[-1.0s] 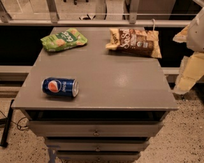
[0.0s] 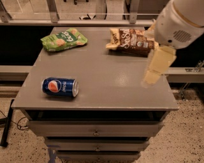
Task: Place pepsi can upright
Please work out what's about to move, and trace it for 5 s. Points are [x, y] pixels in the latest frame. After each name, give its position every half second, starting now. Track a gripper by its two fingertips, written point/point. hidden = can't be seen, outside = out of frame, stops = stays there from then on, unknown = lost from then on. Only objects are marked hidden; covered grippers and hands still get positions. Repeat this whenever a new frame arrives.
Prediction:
blue pepsi can: [60, 87] [60, 87] [60, 87] [60, 87] [60, 87] [60, 87] [60, 87] [62, 82] [65, 70] [71, 55] [81, 49]
robot gripper with yellow fingers: [146, 84]/[145, 34] [96, 82]/[101, 34] [52, 91]/[62, 43] [37, 104]/[50, 57] [33, 110]/[46, 65] [38, 108]/[49, 67] [45, 106]/[53, 68] [53, 97]/[58, 70] [58, 80]/[61, 63] [64, 63]/[67, 49] [72, 55]/[77, 42]

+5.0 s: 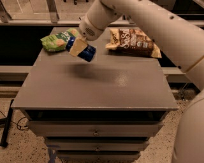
blue pepsi can: [81, 49] [92, 51] [106, 51] [115, 53] [118, 55] [118, 56] [115, 58] [113, 58] [112, 59] [112, 59] [113, 60]
robot gripper with yellow fingers: [72, 55]/[77, 42] [83, 53]/[87, 41] [96, 51]/[99, 41] [105, 51]/[107, 42] [109, 53]/[112, 44] [109, 55]/[112, 46] [107, 58]/[111, 47] [106, 59]/[109, 48] [104, 60]/[108, 49] [105, 64]/[112, 49] [109, 75]/[123, 49]

